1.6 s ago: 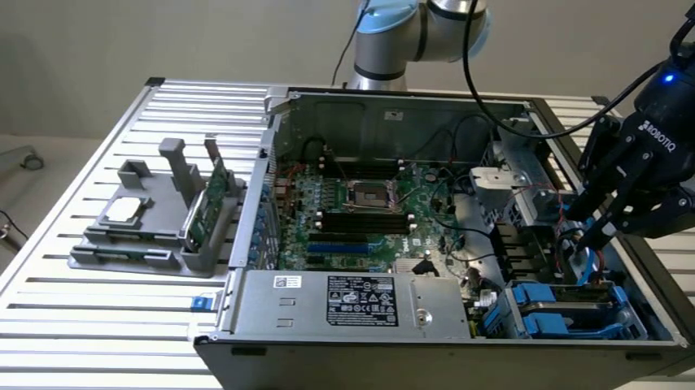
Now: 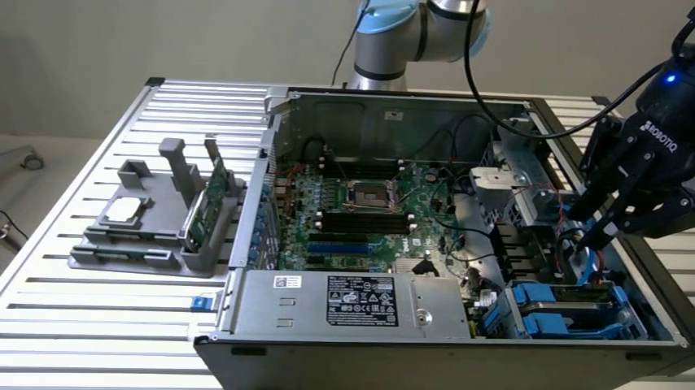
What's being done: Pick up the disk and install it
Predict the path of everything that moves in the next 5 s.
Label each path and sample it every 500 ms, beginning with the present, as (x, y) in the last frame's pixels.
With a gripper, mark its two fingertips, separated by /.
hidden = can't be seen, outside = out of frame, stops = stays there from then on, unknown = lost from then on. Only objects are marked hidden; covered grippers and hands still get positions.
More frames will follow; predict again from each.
black cable connector: (569, 244) (569, 244) (569, 244) (569, 243) (569, 243) (569, 242) (569, 242) (569, 241) (568, 240) (566, 236) (560, 231)
black robot gripper: (569, 218)/(585, 248) (569, 219)/(585, 249) (570, 220)/(585, 250) (571, 222)/(584, 249) (571, 224)/(583, 248) (572, 227)/(582, 246) (573, 230)/(580, 244) (573, 230)/(580, 243) (572, 229)/(579, 242) (569, 225)/(575, 238) (560, 221)/(567, 234)

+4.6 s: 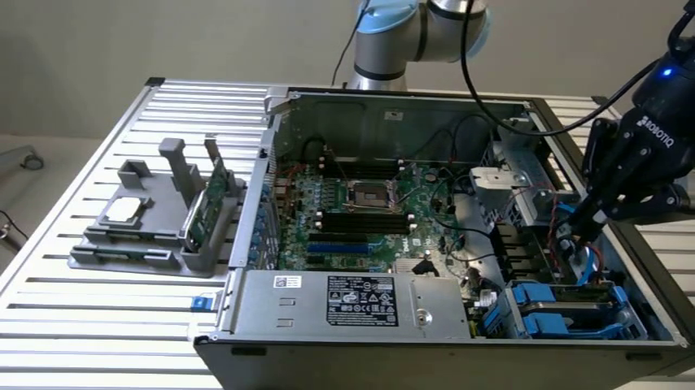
black cable connector: (566, 235) (558, 231) (558, 235) (563, 245) (568, 259) hidden hidden hidden hidden hidden hidden
black robot gripper: (568, 224)/(574, 237) (558, 220)/(565, 233) (556, 226)/(562, 239) (559, 236)/(566, 249) (564, 252)/(571, 265) (563, 261)/(570, 274) (560, 268)/(568, 281) (558, 269)/(566, 282) (556, 267)/(563, 280) stops

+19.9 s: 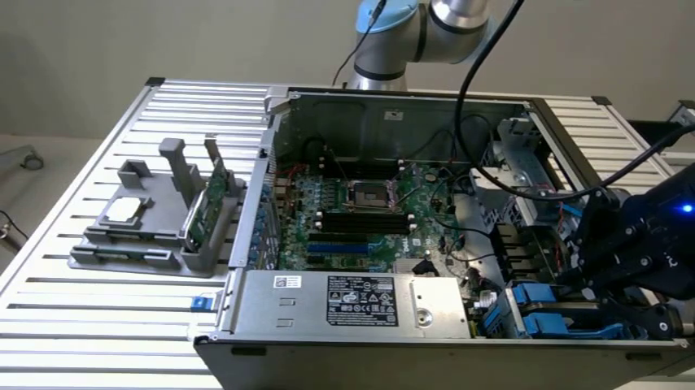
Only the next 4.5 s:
black robot gripper: (554, 277)/(560, 290) (554, 276)/(563, 293) (556, 270)/(568, 298) (554, 267)/(567, 298) (549, 268)/(560, 295) (539, 271)/(547, 287) (522, 271)/(528, 284) (503, 269)/(509, 281) (498, 269)/(504, 281) (497, 269)/(503, 281)

